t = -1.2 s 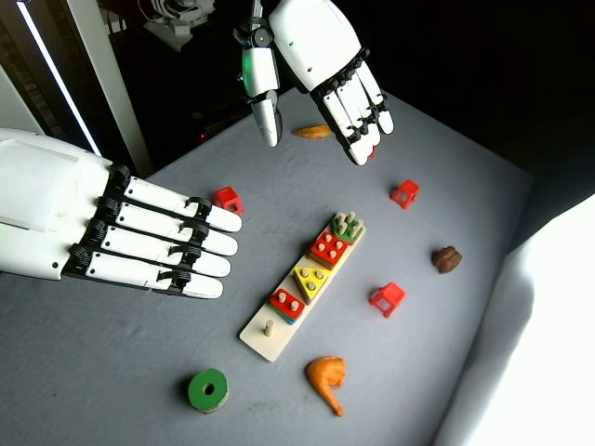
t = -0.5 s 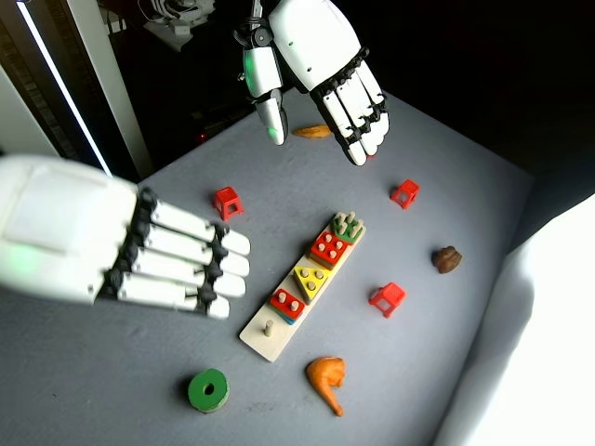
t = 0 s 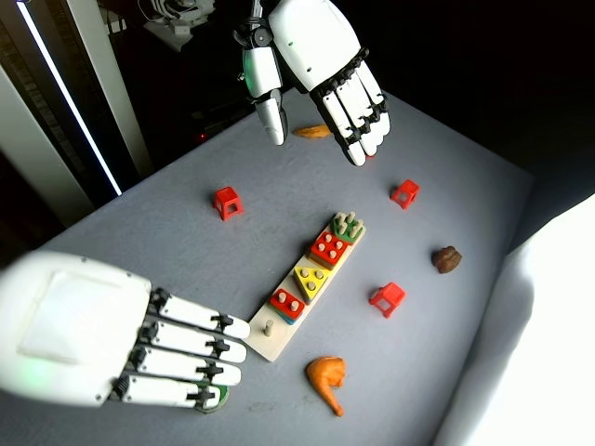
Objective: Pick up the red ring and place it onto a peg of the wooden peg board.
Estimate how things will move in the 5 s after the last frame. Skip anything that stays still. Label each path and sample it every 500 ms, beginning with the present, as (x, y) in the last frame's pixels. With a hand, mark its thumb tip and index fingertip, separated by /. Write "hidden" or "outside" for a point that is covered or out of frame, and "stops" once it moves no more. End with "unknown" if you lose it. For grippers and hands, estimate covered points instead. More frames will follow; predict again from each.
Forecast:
green ring: (208, 390) (208, 390) (208, 390) (208, 390) (208, 388) (209, 381) (208, 374) (202, 364) (202, 364) hidden hidden
left robot hand: (167, 321)/(246, 330) (174, 352)/(250, 370) (181, 383)/(254, 411) (184, 385)/(250, 408) (187, 385)/(244, 404) (188, 380)/(237, 396) (188, 377)/(232, 393) (179, 382)/(242, 406) (176, 378)/(278, 415) (179, 364)/(272, 383) (181, 357)/(247, 365)

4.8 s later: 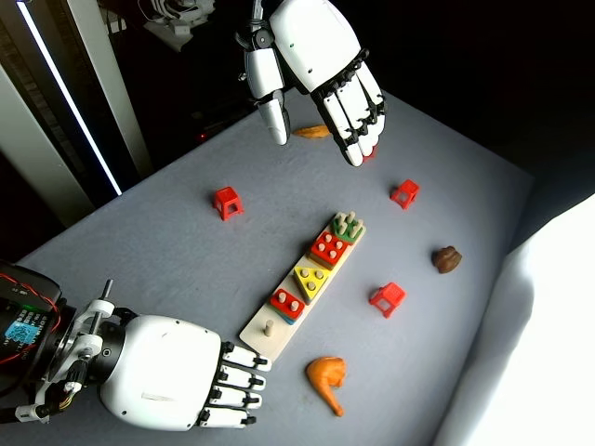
wooden peg board: (303, 287) (303, 287) (303, 287) (303, 287) (303, 287) (303, 287) (301, 286) (300, 287) (297, 297) (295, 303) (295, 303)
left robot hand: (181, 355)/(268, 364) (182, 359)/(232, 364) (193, 355)/(237, 361) (221, 336)/(267, 344) (245, 308)/(287, 311) (247, 314)/(289, 319) (243, 316)/(285, 321) (243, 319)/(284, 324) (241, 331)/(284, 335) (234, 336)/(309, 338) (209, 314)/(304, 326)

